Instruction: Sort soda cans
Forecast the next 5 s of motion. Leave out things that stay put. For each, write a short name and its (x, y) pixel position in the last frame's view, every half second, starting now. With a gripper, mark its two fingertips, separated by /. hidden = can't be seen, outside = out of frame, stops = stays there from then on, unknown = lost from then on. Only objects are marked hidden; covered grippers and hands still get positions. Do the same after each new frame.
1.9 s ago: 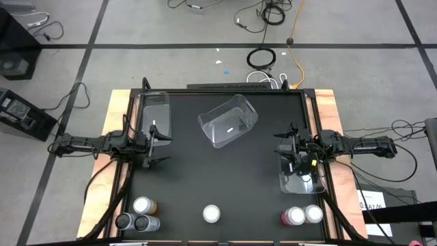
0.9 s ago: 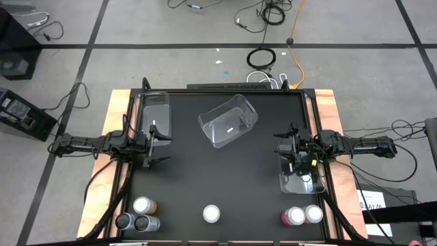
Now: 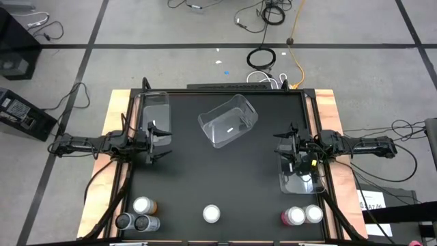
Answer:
left gripper: (173, 134)/(172, 151) (172, 132)/(172, 149) (171, 130)/(173, 146) (171, 130)/(173, 146) (171, 130)/(173, 146) (171, 130)/(173, 146) (171, 130)/(173, 146) (171, 128)/(172, 145) (168, 124)/(171, 138) (167, 119)/(171, 132) (170, 117)/(176, 131)

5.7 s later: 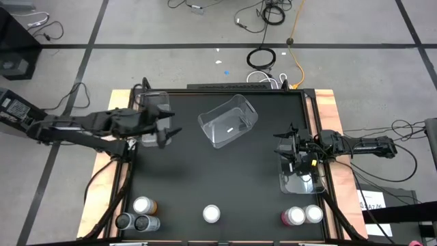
clear plastic container: (228, 121) (228, 121) (228, 121) (229, 121) (231, 123) (233, 127) (237, 141) (235, 151) (237, 155) (238, 160) (238, 162)
left gripper: (175, 113)/(182, 128) (193, 110)/(200, 121) (207, 111)/(212, 121) (213, 114)/(220, 121) (216, 116)/(220, 120) (220, 121)/(222, 123) (222, 136)/(224, 138) (218, 148)/(220, 149) (219, 155)/(221, 155) (219, 162)/(221, 162) (218, 164)/(221, 164)

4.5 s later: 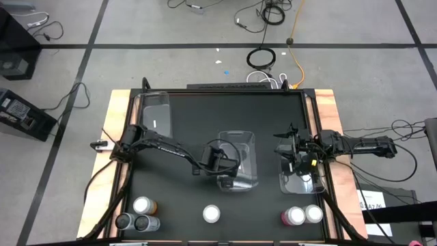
left gripper: (218, 163)/(221, 163) (218, 164)/(221, 164) (218, 166)/(221, 166) (217, 166)/(222, 166) (216, 166)/(224, 167) (210, 159)/(224, 162) (185, 134)/(198, 135) (171, 118)/(183, 118) (165, 112)/(177, 111) (166, 116)/(176, 115) (170, 119)/(172, 119)

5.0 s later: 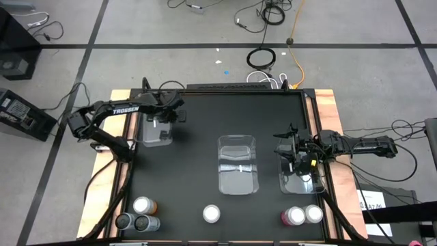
clear plastic container: (154, 120) (157, 125) (173, 152) (188, 164) (189, 163) stops
left gripper: (169, 119)/(172, 119) (173, 124)/(175, 124) (189, 149)/(191, 149) (204, 162)/(206, 162) (206, 161)/(209, 161) (207, 161)/(210, 161) (207, 161)/(211, 161) (204, 161)/(215, 161) (203, 159)/(216, 161) (202, 152)/(211, 162) (189, 128)/(186, 139)

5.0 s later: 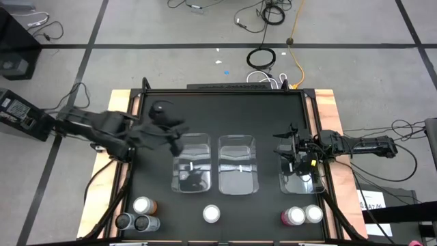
left gripper: (189, 128)/(186, 139) (173, 130)/(175, 137) (178, 146)/(178, 153) (178, 147)/(178, 154) (178, 148)/(178, 156) (171, 145)/(170, 153) (168, 145)/(167, 152) stops
right gripper: (273, 135)/(274, 151) (273, 135)/(274, 151) (273, 135)/(274, 151) (277, 129)/(277, 145) (281, 123)/(279, 140) (268, 120)/(266, 137) (263, 128)/(255, 143) (255, 131)/(246, 141) (269, 129)/(261, 139) (280, 138)/(272, 150) (282, 149)/(273, 158)

